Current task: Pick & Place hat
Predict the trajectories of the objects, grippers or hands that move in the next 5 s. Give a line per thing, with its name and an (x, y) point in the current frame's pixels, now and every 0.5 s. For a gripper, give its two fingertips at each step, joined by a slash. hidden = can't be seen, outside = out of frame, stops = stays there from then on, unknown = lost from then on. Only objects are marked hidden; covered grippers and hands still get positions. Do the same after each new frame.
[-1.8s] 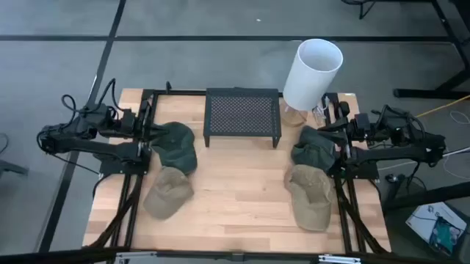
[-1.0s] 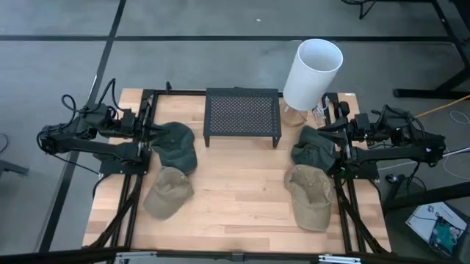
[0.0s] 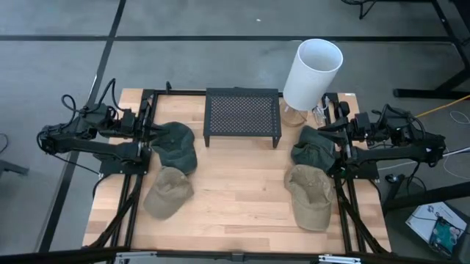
robot's right gripper: (312, 134)/(311, 131) (311, 133)/(311, 130) (312, 133)/(311, 130) (295, 134)/(295, 131) (265, 138)/(265, 135) (266, 146)/(266, 143) (267, 148)/(267, 145) (268, 150)/(268, 147) (271, 153)/(271, 150) (281, 180)/(280, 177) (275, 186)/(273, 183)

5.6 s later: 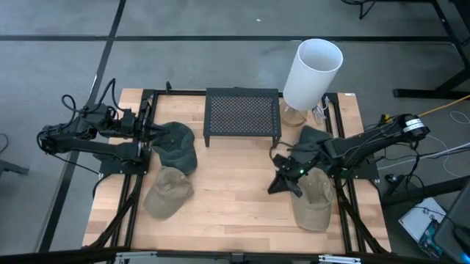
tan baseball cap: (309, 197) (309, 197) (309, 197) (309, 197) (309, 197) (309, 197) (309, 197) (309, 197) (308, 197) (291, 198) (269, 199)
robot's right gripper: (269, 194)/(269, 193) (293, 213)/(293, 211) (316, 194)/(318, 192) (314, 187)/(316, 185) (316, 184)/(318, 182) (317, 185)/(322, 179) (308, 194)/(311, 188) (301, 195)/(305, 189) (295, 196)/(298, 191) (289, 197)/(290, 197) (258, 201)/(258, 201)

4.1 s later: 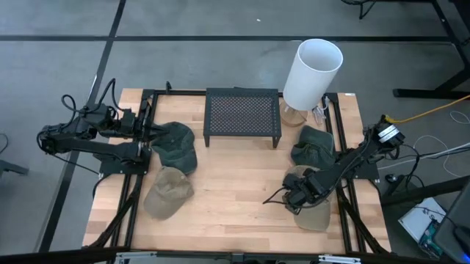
tan baseball cap: (308, 197) (286, 198) (265, 199) (266, 203) (266, 206) (267, 209) (267, 210) (265, 200) (260, 189) (252, 184) (246, 186)
robot's right gripper: (294, 197)/(298, 191) (285, 198)/(285, 198) (254, 200)/(254, 200) (258, 212)/(258, 211) (275, 233)/(274, 228) (287, 245)/(290, 241) (290, 243)/(294, 242) (282, 232)/(286, 230) (282, 213)/(285, 211) (278, 197)/(281, 197) (284, 193)/(284, 193)

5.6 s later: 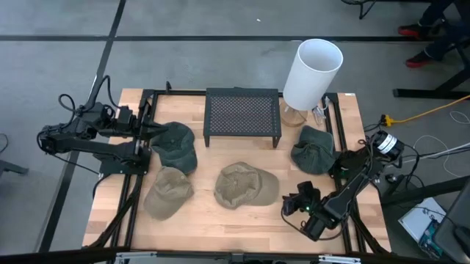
tan baseball cap: (246, 186) (246, 186) (246, 186) (246, 186) (246, 186) (245, 187) (242, 183) (241, 182) (247, 166) (247, 155) (235, 161)
robot's left gripper: (169, 129)/(169, 129) (169, 131)/(169, 131) (169, 131)/(169, 131) (169, 131)/(169, 131) (169, 130)/(169, 131) (169, 130)/(169, 131) (170, 128)/(170, 128) (201, 151)/(201, 151) (215, 173)/(215, 173) (191, 162)/(190, 162) (203, 170)/(203, 170)
robot's right gripper: (282, 196)/(289, 194) (287, 194)/(291, 193) (283, 188)/(285, 187) (277, 187)/(279, 187) (273, 184)/(276, 184) (273, 180)/(273, 180) (267, 181)/(267, 181) (274, 182)/(274, 182) (274, 161)/(274, 161) (272, 183)/(272, 182) (264, 167)/(264, 166)

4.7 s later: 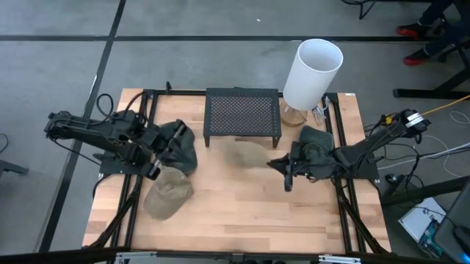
tan baseball cap: (245, 155) (230, 164) (234, 147) (242, 120) (239, 115) (236, 112) (232, 120) (230, 123) (229, 132) (228, 142) (223, 141)
robot's left gripper: (190, 161)/(190, 161) (208, 180)/(208, 180) (221, 162)/(221, 162) (215, 127)/(216, 129) (216, 114)/(220, 122) (215, 112)/(220, 120) (218, 112)/(222, 119) (219, 108)/(223, 114) (226, 121)/(226, 121) (217, 145)/(217, 145) (206, 151)/(206, 151)
robot's right gripper: (268, 163)/(268, 163) (264, 165)/(264, 164) (267, 153)/(267, 152) (270, 133)/(270, 133) (265, 129)/(265, 129) (264, 125)/(264, 125) (261, 132)/(261, 132) (257, 136)/(257, 135) (256, 135)/(257, 134) (257, 146)/(257, 145) (256, 145)/(256, 144)

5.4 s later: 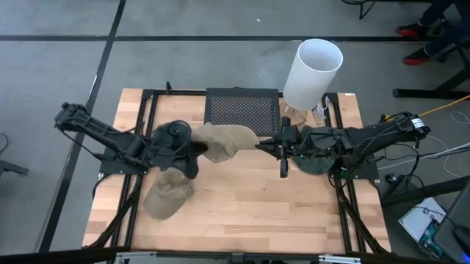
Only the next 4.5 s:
tan baseball cap: (224, 141) (226, 134) (229, 133) (231, 132) (235, 125) (240, 108) (242, 101) (241, 142) (235, 167) (225, 169)
robot's left gripper: (207, 146)/(208, 148) (209, 120)/(215, 126) (224, 123)/(229, 135) (228, 118)/(232, 125) (222, 137)/(222, 137) (219, 153)/(219, 153) (227, 121)/(229, 129) (237, 146)/(236, 153) (220, 171)/(219, 172) (206, 185)/(206, 185)
robot's right gripper: (256, 144)/(256, 144) (256, 144)/(256, 144) (256, 143)/(256, 142) (255, 143)/(255, 143) (269, 132)/(269, 131) (273, 117)/(273, 116) (279, 118)/(279, 118) (281, 143)/(281, 142) (277, 157)/(276, 157) (263, 153)/(263, 152)

